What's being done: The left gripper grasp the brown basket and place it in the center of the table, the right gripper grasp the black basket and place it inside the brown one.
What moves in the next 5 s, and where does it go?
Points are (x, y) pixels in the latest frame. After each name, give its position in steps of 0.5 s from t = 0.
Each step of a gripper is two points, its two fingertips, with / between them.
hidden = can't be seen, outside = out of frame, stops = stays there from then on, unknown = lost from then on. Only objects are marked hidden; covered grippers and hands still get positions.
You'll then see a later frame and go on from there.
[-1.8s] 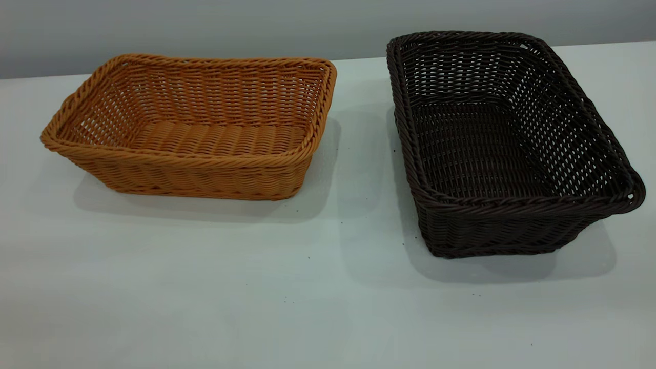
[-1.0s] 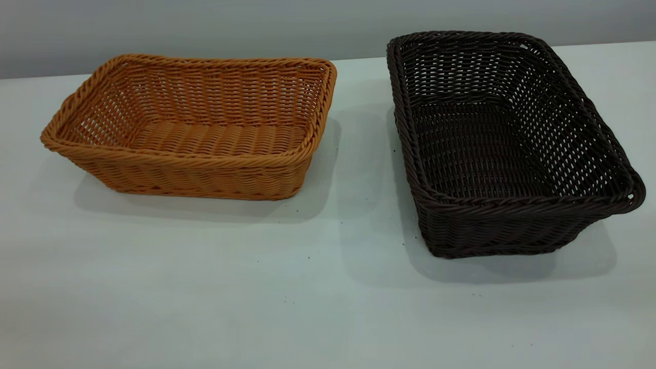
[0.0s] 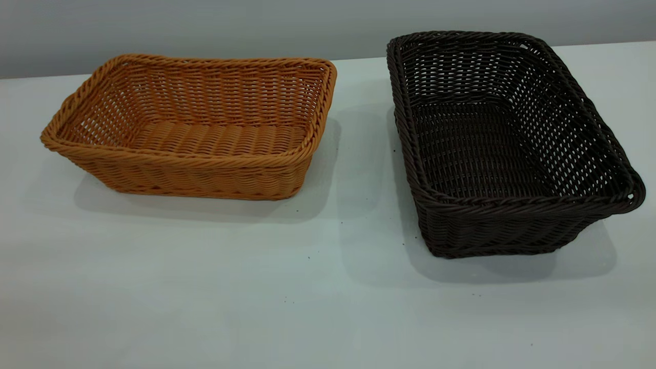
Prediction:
robot's left gripper: outside outside outside outside outside (20, 9)/(52, 43) (88, 39)/(118, 73) (116, 23)/(147, 58) stops
robot's right gripper: outside outside outside outside outside outside (571, 66)/(592, 125) (497, 167)/(519, 216) (481, 177)/(497, 221) (497, 202)/(511, 242) (511, 216)/(521, 241)

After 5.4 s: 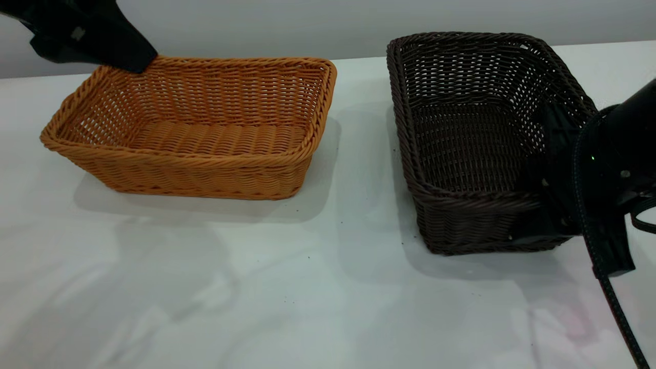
brown wicker basket: (194, 126) (194, 126) (194, 126) (194, 126) (194, 126) (171, 130) (193, 145) (262, 154) (314, 179) (332, 200) (339, 214)
black wicker basket: (501, 142) (486, 123) (490, 78) (457, 33) (430, 0) (411, 5) (429, 6) (425, 10) stops
robot's left gripper: (117, 26)/(148, 62) (150, 102)/(161, 144) (166, 137)/(168, 179) (178, 133)/(178, 175) (187, 160)/(187, 186) (186, 189)/(186, 196) (204, 180)/(203, 187) (308, 194)/(309, 202) (336, 257)/(337, 265) (346, 267)/(348, 275) (347, 281)/(350, 314)
robot's right gripper: (508, 216)/(516, 237) (488, 176)/(497, 197) (495, 132)/(505, 154) (476, 89)/(488, 110) (457, 38)/(470, 60) outside outside stops

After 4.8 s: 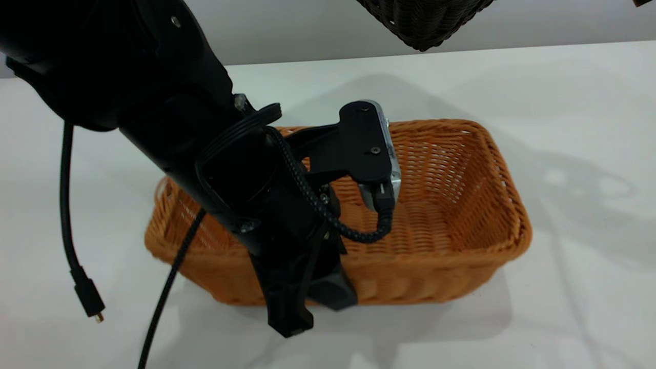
brown wicker basket: (338, 213) (342, 214) (344, 212) (344, 212) (344, 212) (344, 212) (344, 212) (344, 212) (343, 216) (342, 232) (344, 235)
black wicker basket: (425, 10) (425, 10) (419, 10) (387, 22) (336, 49) (321, 95) (341, 130) (333, 127) (322, 153) (340, 198) (342, 202)
robot's left gripper: (348, 288)/(350, 305) (351, 232)/(357, 280) (398, 177)/(401, 239) outside outside stops
robot's right gripper: outside outside outside (499, 18)/(514, 34) (511, 49)/(526, 59) (481, 115)/(496, 119) (483, 124)/(498, 129) (478, 122)/(494, 127) (459, 140)/(475, 143) (475, 179)/(491, 180) (476, 180)/(492, 180)

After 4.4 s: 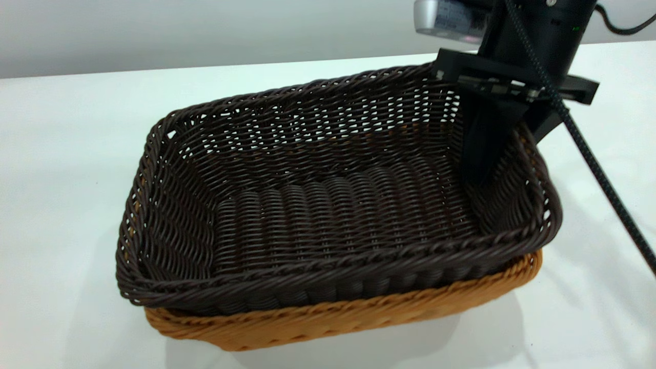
robot's right gripper: (476, 173)/(492, 174) (475, 179)/(491, 180) (465, 177)/(500, 178) (455, 175)/(506, 175) (442, 147)/(494, 151) (453, 121)/(505, 119) (450, 33)/(505, 38) outside outside outside outside

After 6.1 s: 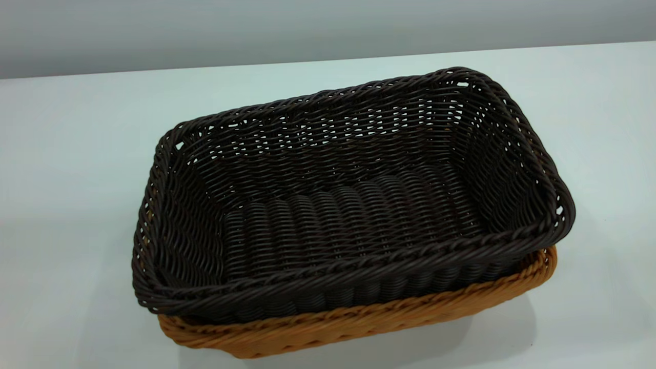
robot's left gripper: outside outside (40, 46)/(40, 46) outside outside stops

